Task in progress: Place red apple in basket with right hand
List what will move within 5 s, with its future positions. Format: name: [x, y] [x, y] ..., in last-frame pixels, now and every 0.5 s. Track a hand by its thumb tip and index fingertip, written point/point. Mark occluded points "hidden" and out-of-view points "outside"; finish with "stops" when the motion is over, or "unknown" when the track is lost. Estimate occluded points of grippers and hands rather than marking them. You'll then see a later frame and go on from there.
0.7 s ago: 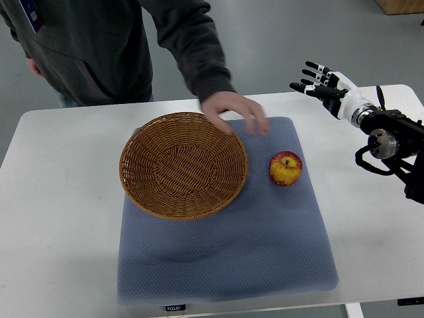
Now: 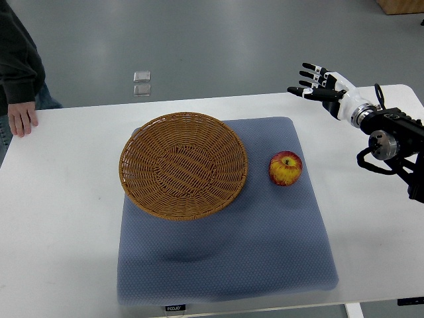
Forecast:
red and yellow apple: [286, 168] [286, 168] [286, 168] [286, 168] [286, 168] [284, 166] [264, 155] [219, 137] [198, 141] [193, 158] [188, 167]
white and black robot hand: [288, 89]/[303, 64] [276, 115]/[279, 81] [280, 145]/[266, 106] [289, 167]/[266, 129] [295, 180]/[268, 144] [295, 181]/[269, 148] [275, 167]/[251, 140] [234, 147]/[203, 123] [213, 151]/[178, 127] [206, 169]/[166, 146] [189, 164]/[148, 134]

